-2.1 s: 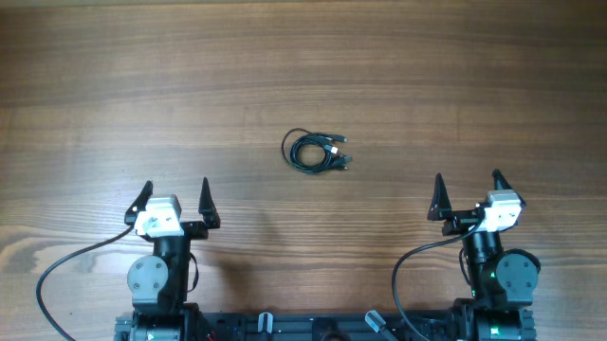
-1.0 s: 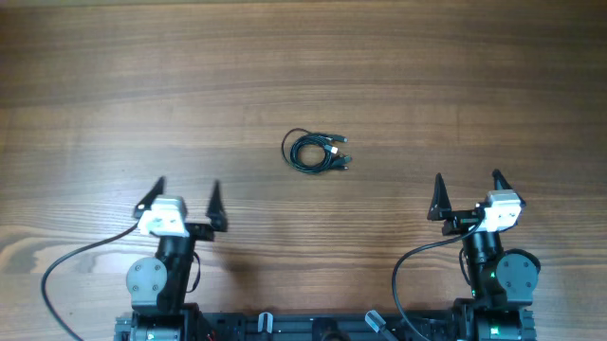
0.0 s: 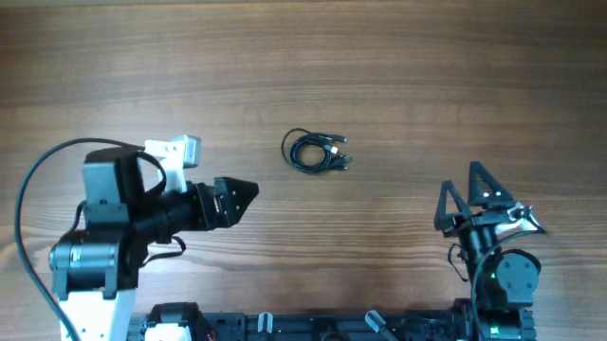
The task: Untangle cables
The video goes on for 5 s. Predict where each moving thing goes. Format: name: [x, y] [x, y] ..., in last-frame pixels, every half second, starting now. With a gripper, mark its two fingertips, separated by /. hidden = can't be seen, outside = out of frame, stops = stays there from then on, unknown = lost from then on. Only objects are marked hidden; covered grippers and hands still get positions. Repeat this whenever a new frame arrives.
thin black cable: [311, 151] [311, 151] [311, 151] [311, 151] [311, 151] [311, 151] [306, 151] [283, 150] [269, 143] [264, 152] [261, 158]
thin black cable: [313, 152] [313, 152] [313, 152] [313, 152] [313, 152] [313, 152] [308, 153] [285, 151] [269, 143] [264, 154] [262, 165]
thick black USB cable: [315, 154] [315, 154] [315, 154] [315, 154] [315, 154] [315, 154] [310, 154] [287, 151] [270, 140] [266, 152] [265, 165]
robot's left gripper: [218, 190]/[255, 187] [207, 204]/[245, 182] [196, 205]/[233, 176] [174, 207]/[209, 172] [173, 207]/[209, 172] [173, 207]/[209, 172] [173, 207]/[209, 172] [186, 208]/[220, 172] [233, 186]/[260, 158] [235, 166]/[247, 156] [220, 174]/[220, 174]
robot's right gripper: [472, 163]/[446, 182] [480, 157]/[520, 159] [336, 160]/[375, 159] [272, 149]/[305, 148] [282, 149]/[300, 150] [287, 154]/[304, 154] [292, 156]/[296, 156] [265, 138]/[266, 138] [259, 135]/[260, 135] [252, 143]/[254, 143] [259, 140]/[259, 140]

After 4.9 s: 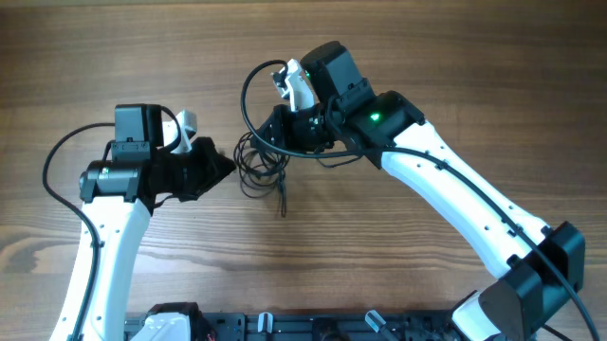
thin black cable: [260, 163] [264, 140] [267, 124] [265, 135] [267, 145] [295, 152] [271, 95] [377, 62] [332, 86] [299, 100] [289, 96]
thin black cable: [261, 167] [268, 156] [273, 149] [265, 160] [246, 180] [260, 192] [252, 189] [258, 194] stops
thick black USB cable: [265, 167] [269, 158] [272, 152] [266, 156] [248, 175] [259, 185] [254, 183] [262, 187] stops
robot's left gripper: [233, 165]/[233, 165] [203, 183]/[216, 169] [222, 180]/[248, 156] [221, 181]/[251, 155] [209, 187]/[242, 158] [169, 209]/[200, 171] [199, 195]/[234, 166] [199, 194]/[235, 165] [256, 170]/[269, 131] [272, 146]/[268, 93] [274, 147]/[267, 90]
robot's right gripper: [254, 142]/[255, 142] [261, 93]/[262, 93] [236, 69]/[236, 68] [235, 90]/[235, 90] [272, 104]/[272, 104] [328, 99]/[328, 99] [278, 30]/[279, 30] outside [312, 17]/[312, 17] [300, 64]/[300, 64] [282, 47]/[282, 47]

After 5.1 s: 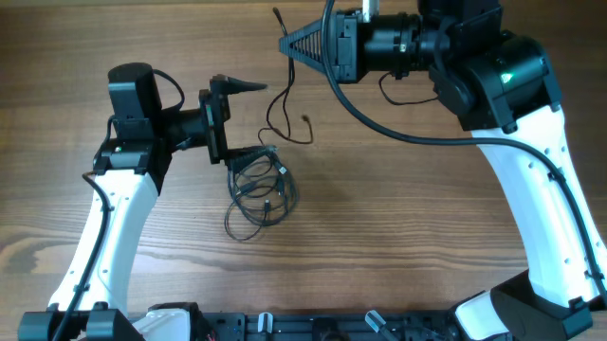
thin black cable: [286, 95] [265, 104] [259, 106] [250, 111] [249, 115] [258, 90] [237, 62] [176, 81] [175, 116] [185, 126] [179, 117]
robot's left gripper: [274, 146]/[267, 88] [273, 131]/[262, 78] [269, 118]/[260, 78] [271, 121]/[259, 73] [266, 101]/[264, 94] [249, 68]/[249, 68] outside outside [151, 71]/[169, 55] [191, 140]/[218, 125] [164, 169]/[186, 145]
robot's right gripper: [281, 46]/[281, 46] [256, 57]/[257, 56] [247, 68]/[248, 68] [227, 71]/[228, 71] [232, 77]/[232, 77] [285, 68]/[309, 68] [306, 78]/[333, 79] [314, 81]/[342, 82] [316, 83]/[344, 85] [314, 91]/[342, 93] [314, 92]/[342, 93]

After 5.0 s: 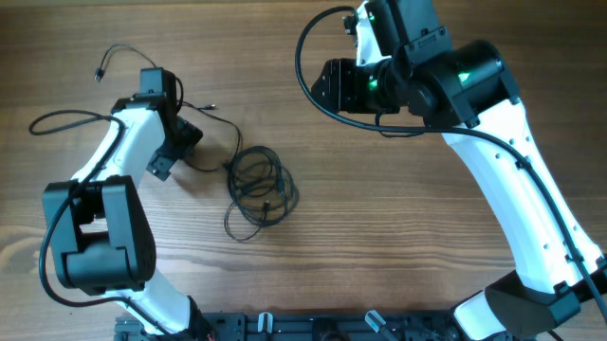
thin black cable: [181, 118] [152, 90] [129, 83] [123, 97] [121, 93] [117, 91] [117, 88] [140, 62] [260, 37] [161, 45] [121, 59]
robot's left gripper: [164, 170]/[187, 144] [159, 144]/[159, 144] outside [79, 95]/[116, 67] [153, 159]/[165, 119] [155, 157]/[165, 128] [149, 149]/[150, 145] [118, 48]/[118, 48] outside [15, 20]/outside [114, 37]/[152, 19]
robot's right gripper: [314, 92]/[342, 93] [315, 94]/[343, 95] [316, 97]/[345, 98] [317, 100]/[347, 102] [315, 98]/[346, 99] [315, 98]/[346, 99] [315, 98]/[346, 99] [315, 96]/[346, 98] [316, 108]/[344, 110] [321, 120]/[350, 122] [312, 117]/[342, 118]

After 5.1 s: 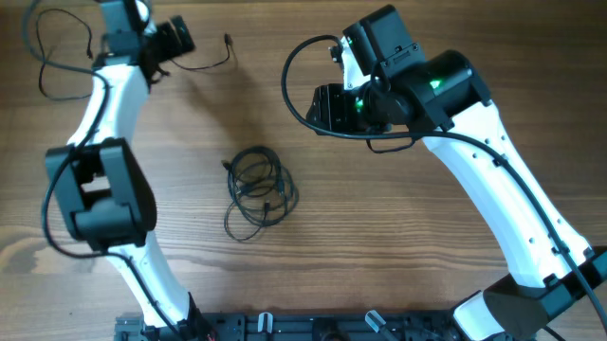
thin black cable: [110, 63] [110, 63] [110, 63] [109, 63] [101, 64] [80, 68] [68, 70] stops
robot's left gripper: [148, 45]/[187, 32] [201, 51]/[241, 58] [211, 58]/[223, 61] [171, 28]/[203, 25] [199, 53]/[222, 59] [164, 51]/[164, 51] [61, 63]/[82, 39] [67, 105]/[78, 91] [56, 98]/[56, 98] [104, 66]/[126, 35] [230, 163]/[268, 141]
robot's right gripper: [309, 119]/[339, 120] [307, 118]/[338, 118] [306, 117]/[338, 117] [306, 117]/[338, 117] [306, 118]/[338, 118] [307, 126]/[337, 127] [307, 126]/[337, 128] [304, 126]/[334, 128] [306, 130]/[337, 132] [300, 126]/[341, 130] [342, 120]/[393, 128]

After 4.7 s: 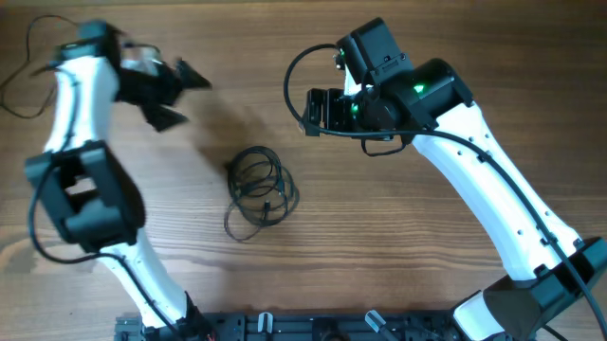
thin black cable: [258, 194] [258, 194] [258, 194] [258, 194] [258, 194] [265, 180] [262, 165] [247, 153] [239, 150] [245, 146] [260, 143]
thick black USB cable: [262, 187] [262, 187] [262, 187] [262, 187] [262, 187] [277, 185] [286, 186] [284, 188] [282, 189] [292, 179] [341, 158]
robot's left gripper: [187, 117]/[210, 85] [225, 160]/[270, 144] [245, 165]/[273, 164] [248, 170]/[270, 174] [250, 178]/[265, 181] [289, 148]/[289, 148] [263, 82]/[263, 83] [203, 39]/[203, 39] [195, 36]/[196, 36] [198, 38]/[198, 38] [188, 95]/[188, 95]
robot's right gripper: [305, 121]/[355, 125] [372, 115]/[423, 126] [362, 112]/[412, 124] [358, 114]/[407, 126] [358, 114]/[406, 126] [350, 118]/[398, 128] [334, 127]/[380, 136] [301, 153]/[345, 156] [277, 164]/[311, 177] [289, 154]/[293, 156] [359, 85]/[359, 85]

